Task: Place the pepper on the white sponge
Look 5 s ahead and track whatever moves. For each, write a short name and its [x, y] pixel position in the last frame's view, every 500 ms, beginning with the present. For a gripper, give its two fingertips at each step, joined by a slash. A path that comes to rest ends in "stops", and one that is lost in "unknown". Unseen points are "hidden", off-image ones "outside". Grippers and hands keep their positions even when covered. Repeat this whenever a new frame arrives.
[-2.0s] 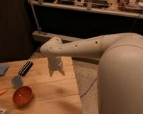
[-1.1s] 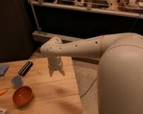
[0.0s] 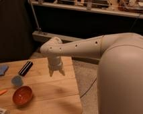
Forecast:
robot's right gripper: [50, 75]/[64, 74] [50, 75]/[64, 73] [43, 72]/[57, 68] [28, 69]/[42, 63] [14, 71]/[26, 60] [6, 80]/[15, 67] [6, 81]/[15, 68] [3, 85]/[9, 71] outside outside outside

